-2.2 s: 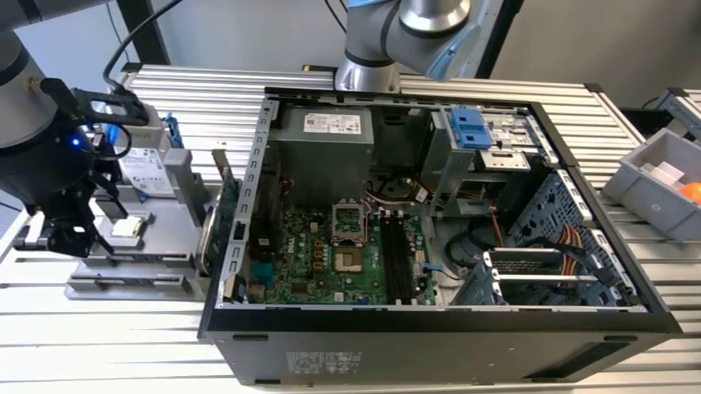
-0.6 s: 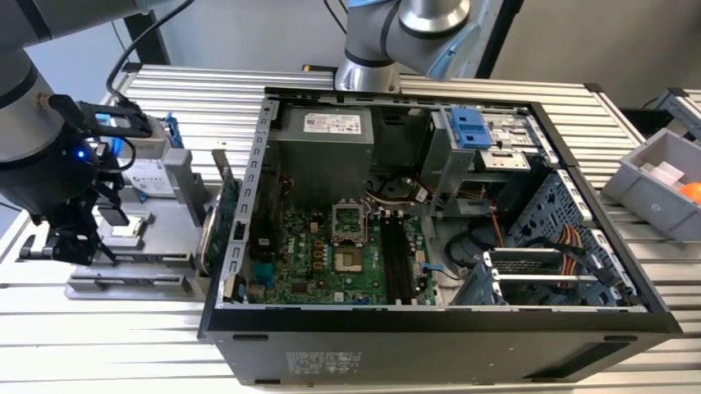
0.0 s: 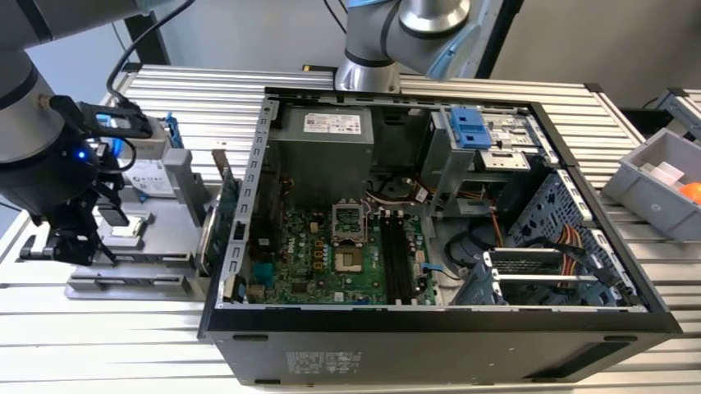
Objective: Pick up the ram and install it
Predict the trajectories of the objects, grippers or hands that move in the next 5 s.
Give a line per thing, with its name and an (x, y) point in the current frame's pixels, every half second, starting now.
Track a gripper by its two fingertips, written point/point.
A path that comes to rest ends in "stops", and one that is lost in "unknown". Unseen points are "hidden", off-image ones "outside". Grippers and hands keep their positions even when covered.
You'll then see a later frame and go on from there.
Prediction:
gripper: (121, 205)/(95, 270) (122, 206)/(96, 272) (124, 209)/(98, 274) (125, 212)/(100, 277) (126, 216)/(101, 280) (127, 218)/(102, 282) stops

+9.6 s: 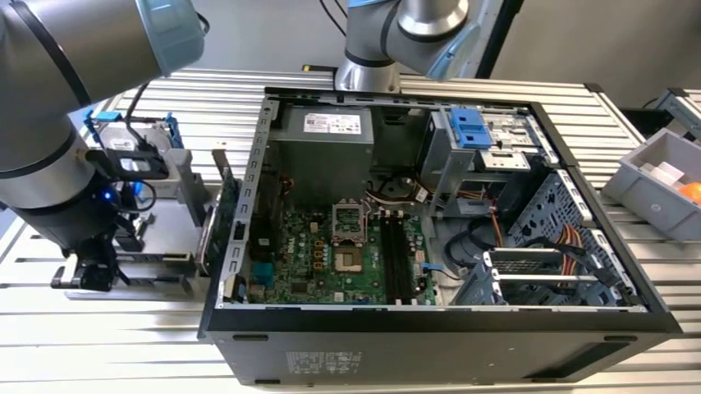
gripper: (134, 232)/(111, 295) (135, 233)/(112, 295) (135, 233)/(112, 296) (136, 234)/(113, 296) (136, 235)/(114, 297) (137, 237)/(114, 299) (137, 239)/(114, 301) (137, 242)/(114, 304) stops

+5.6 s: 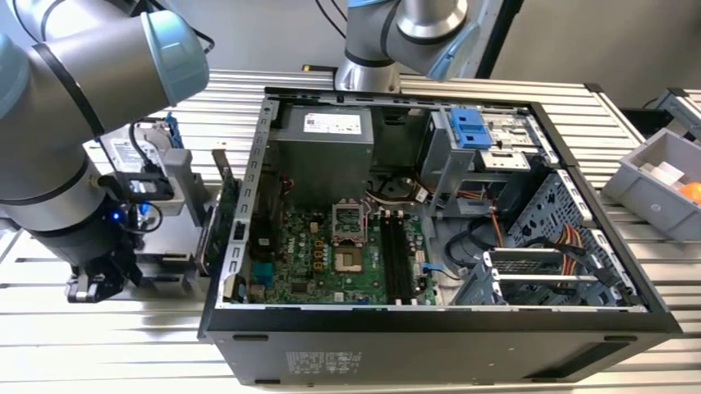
gripper: (138, 247)/(116, 308) (138, 247)/(116, 308) (131, 280)/(131, 280) stops

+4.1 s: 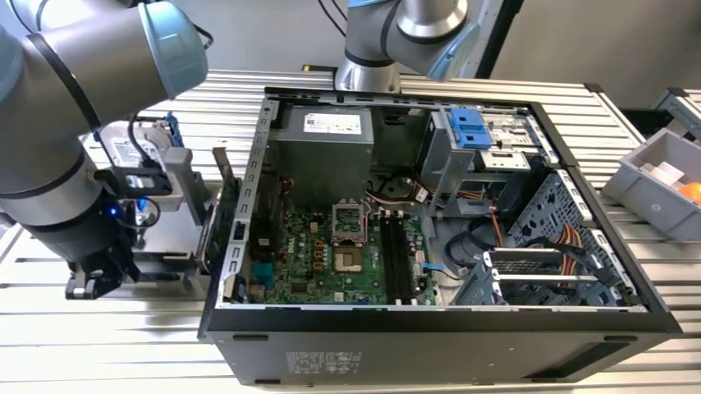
RAM stick: (125, 276) (124, 275) (123, 274) (122, 273) (121, 273) (120, 272) (119, 270) (118, 268) stops
gripper: (129, 277)/(129, 277) (129, 276)/(129, 276) (128, 276)/(128, 276) (127, 274)/(127, 274) (126, 273)/(126, 273) (125, 272)/(125, 272) (124, 271)/(124, 271) (124, 270)/(124, 270) (122, 268)/(122, 268) stops

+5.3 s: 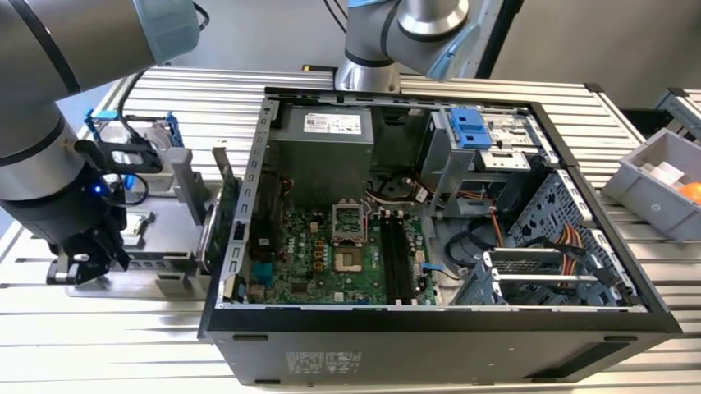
RAM stick: (115, 264) (113, 262) (112, 260) (111, 258) (110, 257) (109, 255) (108, 253) (107, 252) stops
gripper: (119, 264)/(119, 264) (118, 263)/(118, 263) (116, 261)/(116, 261) (115, 259)/(115, 259) (113, 257)/(113, 257) (112, 255)/(112, 255) (110, 253)/(110, 253) (109, 252)/(109, 252) stops

